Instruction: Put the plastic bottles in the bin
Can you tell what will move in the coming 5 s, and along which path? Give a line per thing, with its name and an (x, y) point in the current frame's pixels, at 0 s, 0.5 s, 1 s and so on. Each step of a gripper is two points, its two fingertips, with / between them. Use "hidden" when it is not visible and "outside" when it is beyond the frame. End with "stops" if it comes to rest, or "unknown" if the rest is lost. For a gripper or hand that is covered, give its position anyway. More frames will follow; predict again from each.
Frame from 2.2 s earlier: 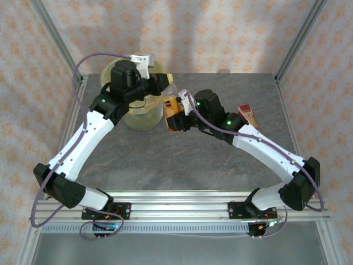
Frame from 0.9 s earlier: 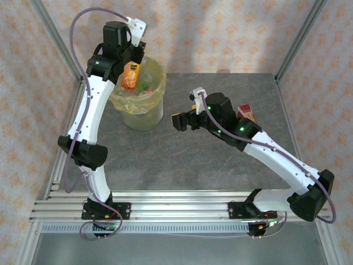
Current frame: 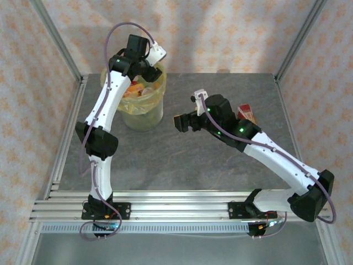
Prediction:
red-and-gold-label plastic bottle: (249, 120) (249, 120) (249, 120) (249, 120) (249, 120) (249, 120) (247, 121) (243, 118) (221, 104) (204, 101) (193, 101)
robot's left gripper: (146, 62)/(156, 72) (144, 53)/(159, 63) (115, 61)/(140, 67) (117, 87)/(139, 86) (120, 87)/(141, 86) (121, 88)/(142, 86) (122, 87)/(143, 85) (125, 88)/(146, 86) (136, 87)/(156, 86) (166, 86)/(183, 89) (178, 84)/(195, 90)
robot's right gripper: (177, 117)/(196, 109) (185, 114)/(206, 108) (228, 105)/(249, 111) (246, 120)/(265, 129) (243, 125)/(263, 130) (242, 123)/(261, 125) (239, 125)/(256, 126) (237, 126)/(249, 127) (212, 108)/(223, 106) (189, 108)/(199, 103) (183, 110)/(192, 104)

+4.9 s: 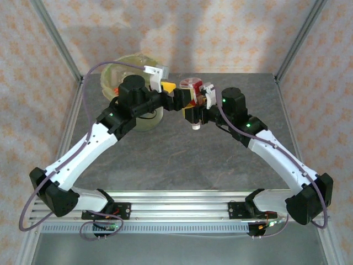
red-and-gold-label plastic bottle: (193, 102) (191, 100) (192, 100) (188, 96) (169, 74) (151, 58) (137, 62) (140, 70) (144, 75) stops
robot's left gripper: (175, 85)/(192, 90) (182, 87)/(199, 92) (186, 88)/(197, 92) (187, 88)/(197, 91) (174, 77)/(185, 80) (140, 42)/(154, 47) (131, 50)/(144, 56) (136, 56)/(148, 63) (139, 58)/(154, 69) (142, 57)/(158, 67) (142, 62)/(157, 72)
robot's right gripper: (184, 109)/(193, 104) (182, 109)/(190, 103) (182, 108)/(191, 102) (181, 108)/(191, 102) (181, 108)/(196, 99) (190, 102)/(209, 97) (201, 99)/(222, 99) stops

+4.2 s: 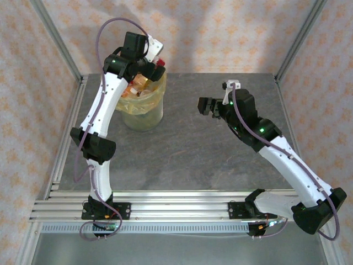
red-and-gold-label plastic bottle: (145, 76) (145, 76) (145, 77) (145, 77) (140, 70) (140, 78) stops
robot's left gripper: (141, 57)/(159, 69) (140, 58)/(156, 69) (142, 63)/(156, 73) (143, 64)/(151, 71) (132, 58)/(140, 66) (134, 62)/(147, 80) (135, 55)/(151, 74) (86, 55)/(116, 64) (66, 117)/(93, 108) (72, 142)/(92, 129) (85, 138)/(105, 129)
robot's right gripper: (203, 99)/(224, 99) (203, 99)/(224, 100) (203, 99)/(224, 100) (203, 99)/(224, 100) (203, 99)/(224, 100) (204, 99)/(225, 99) (204, 100)/(226, 100) (215, 102)/(237, 104) (228, 114)/(252, 117) (238, 122)/(260, 126) (241, 122)/(262, 127)

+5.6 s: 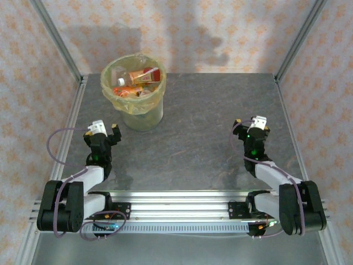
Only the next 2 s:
robot's left gripper: (92, 131)/(112, 126) (91, 130)/(110, 125) (95, 129)/(115, 124) (108, 126)/(126, 124) (108, 123)/(127, 122)

